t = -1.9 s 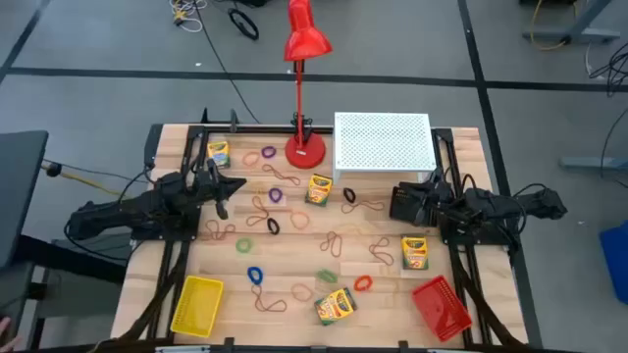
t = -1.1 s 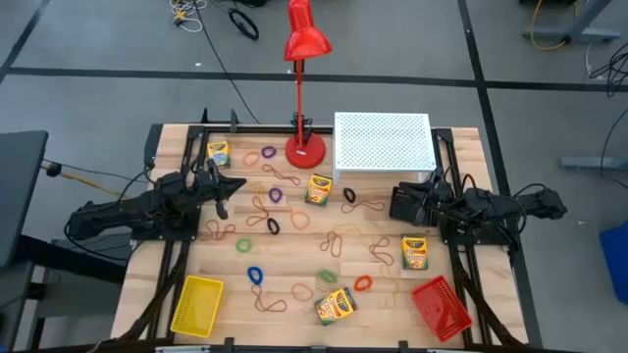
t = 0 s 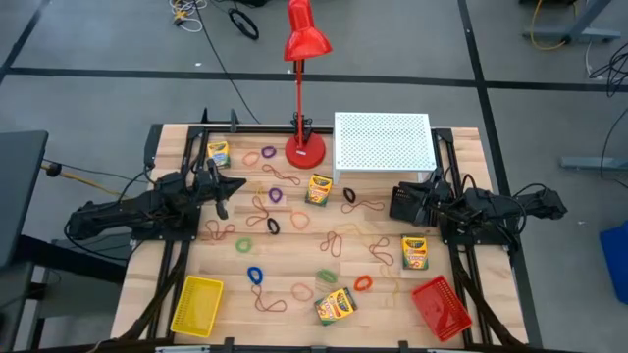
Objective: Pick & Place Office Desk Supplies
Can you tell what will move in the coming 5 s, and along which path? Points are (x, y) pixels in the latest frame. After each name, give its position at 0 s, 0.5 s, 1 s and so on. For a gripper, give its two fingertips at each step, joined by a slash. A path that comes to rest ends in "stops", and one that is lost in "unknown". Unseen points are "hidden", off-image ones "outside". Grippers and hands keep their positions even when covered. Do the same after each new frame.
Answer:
black plastic basket: (411, 206) (411, 206) (411, 206) (411, 206) (411, 206) (411, 206) (410, 205) (395, 211) (379, 217) (370, 219) (369, 218)
robot's right gripper: (398, 185)/(399, 183) (398, 185)/(399, 183) (402, 181)/(403, 179) (388, 195)/(388, 195) (385, 215)/(385, 215) (403, 220)/(407, 212) (407, 221)/(409, 215) (385, 219)/(385, 219) (361, 220)/(363, 220) (360, 226)/(364, 218) (372, 245)/(373, 230)

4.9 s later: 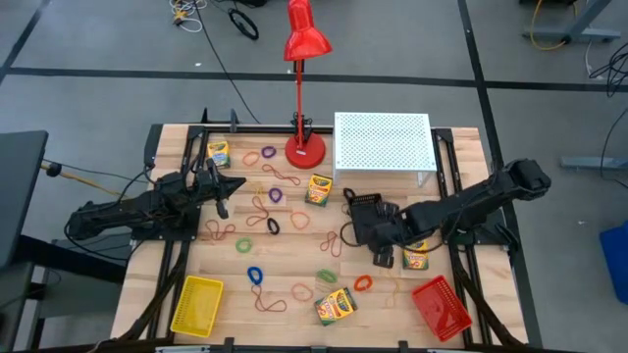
black plastic basket: (369, 218) (371, 217) (372, 203) (370, 168) (377, 143) (386, 130) stops
robot's right gripper: (371, 244)/(373, 230) (373, 244)/(373, 235) (369, 239)/(369, 238) (366, 198)/(366, 197) (379, 153)/(379, 152) (387, 153)/(387, 152) (389, 154)/(389, 153) (391, 153)/(391, 152) (390, 154)/(391, 153) (385, 155)/(385, 154) (385, 155)/(385, 151)

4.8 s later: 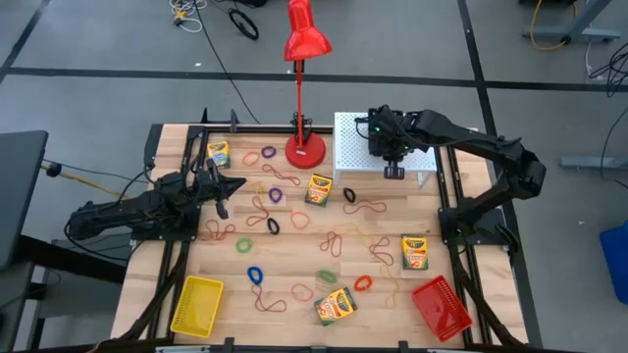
red plastic basket: (442, 308) (442, 308) (442, 308) (442, 308) (442, 308) (442, 308) (442, 308) (435, 310) (426, 312) (417, 314) (370, 265)
robot's right gripper: (385, 154)/(385, 152) (386, 152)/(386, 144) (384, 182)/(384, 181) (369, 231)/(369, 230) (371, 241)/(371, 240) (396, 252)/(396, 247) (425, 276)/(423, 263) (427, 289)/(424, 278) (429, 288)/(427, 282) (413, 288)/(413, 286) (370, 248)/(371, 247)

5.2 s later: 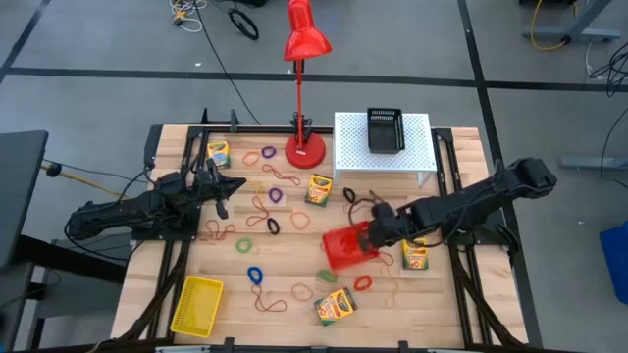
red plastic basket: (351, 245) (349, 238) (347, 232) (346, 229) (346, 227) (345, 225) (343, 226) (341, 227) (351, 210) (379, 179) (406, 147)
robot's right gripper: (371, 239)/(372, 239) (374, 232)/(376, 233) (363, 237)/(372, 236) (374, 250)/(369, 236) (373, 244)/(365, 236) (361, 243)/(360, 243) (359, 247)/(359, 246) (357, 249)/(356, 248) (365, 235)/(365, 234) (386, 183)/(386, 182) (409, 153)/(409, 151)

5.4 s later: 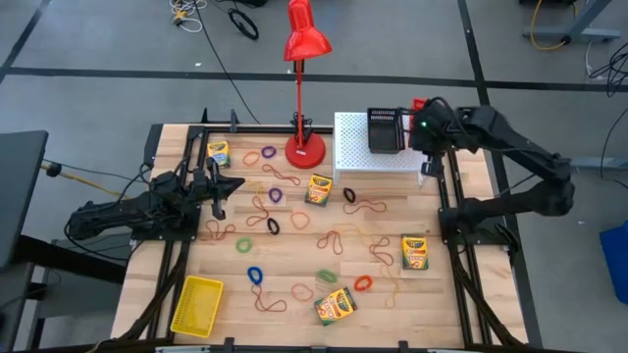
robot's right gripper: (424, 146)/(424, 144) (425, 148)/(425, 146) (419, 153)/(419, 152) (420, 152)/(420, 151) (419, 152)/(420, 151) (419, 152)/(419, 151) (419, 152)/(419, 151) (418, 153)/(418, 150) (416, 153)/(417, 146) (406, 154)/(406, 152) (369, 186)/(369, 185)

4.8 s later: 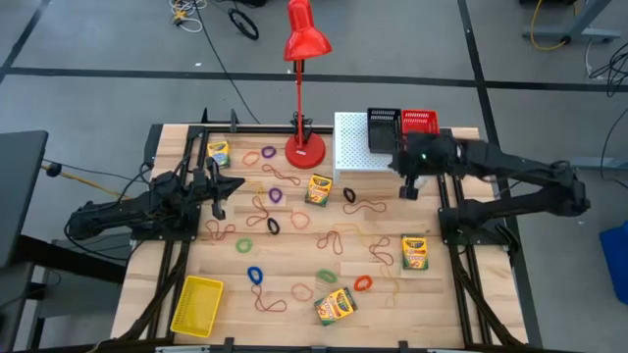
yellow plastic basket: (197, 306) (197, 306) (197, 306) (197, 306) (197, 306) (197, 306) (209, 298) (228, 284) (271, 251) (309, 237) (320, 235)
robot's left gripper: (245, 180)/(245, 180) (244, 179)/(244, 179) (250, 192)/(250, 192) (260, 214)/(260, 214) (243, 233)/(244, 239) (216, 259)/(217, 272) (209, 275)/(209, 287) (211, 278)/(211, 279) (272, 223)/(272, 224) (315, 212)/(315, 213) (316, 205)/(315, 211)
robot's right gripper: (387, 168)/(387, 168) (357, 206)/(357, 206) (355, 211)/(355, 211) stops

